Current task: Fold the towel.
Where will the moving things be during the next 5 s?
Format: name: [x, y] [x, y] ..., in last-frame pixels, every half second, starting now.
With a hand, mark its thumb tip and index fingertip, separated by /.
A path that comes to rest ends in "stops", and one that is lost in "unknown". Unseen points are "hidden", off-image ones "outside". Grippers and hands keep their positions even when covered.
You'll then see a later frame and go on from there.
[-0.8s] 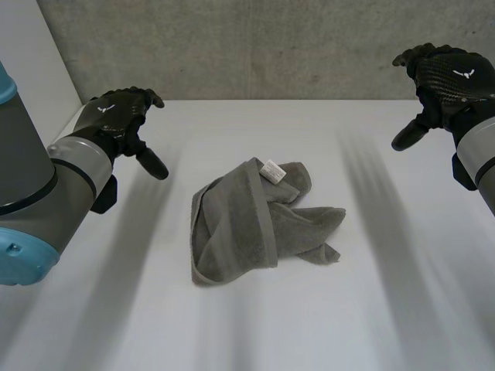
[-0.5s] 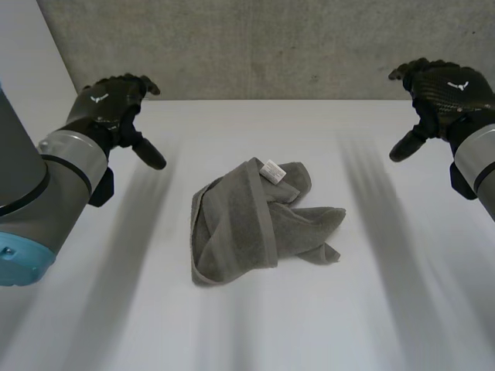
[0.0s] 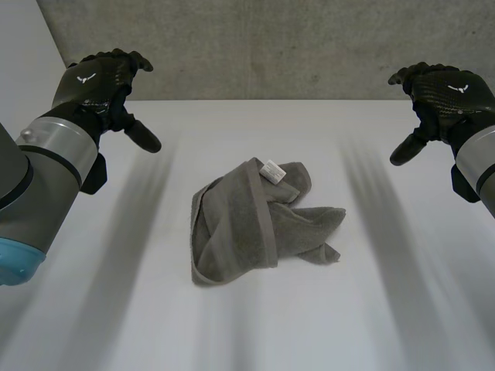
gray towel: [254, 222] [254, 222] [292, 220] [331, 219] [346, 226] [346, 231] [321, 232] [280, 233] [246, 236] [240, 246] [236, 251]
left black-gloved robot hand: [156, 148]/[149, 69] [180, 188]/[195, 122] [188, 201]/[209, 138] [196, 214]/[223, 153] [226, 219]/[256, 161] [252, 215]/[275, 176] [235, 219]/[255, 184] [196, 228]/[222, 180] [166, 237]/[193, 184] [166, 249]/[185, 216] [160, 255]/[174, 234]
right black-gloved robot hand: [395, 160]/[391, 81] [305, 249]/[265, 172] [365, 235]/[331, 176] [425, 222]/[397, 180] [404, 241]/[375, 184] [370, 262]/[340, 195] [359, 273]/[331, 207] [348, 284]/[318, 217] [340, 290]/[311, 226] [347, 269]/[325, 229] [351, 256]/[332, 230]

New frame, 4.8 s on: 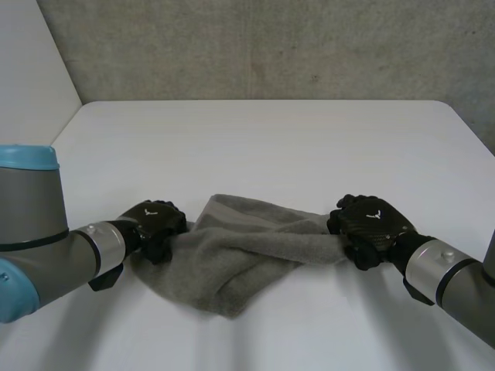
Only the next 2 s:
gray towel: [237, 251] [234, 252] [235, 245] [241, 227] [247, 209]
left black-gloved robot hand: [166, 256]/[179, 235] [152, 254]/[165, 234] [142, 251]/[155, 230] [138, 244]/[150, 225] [135, 238]/[144, 219]
right black-gloved robot hand: [352, 257]/[333, 230] [349, 255]/[330, 230] [352, 252]/[334, 229] [360, 249]/[348, 228] [369, 246]/[362, 228]

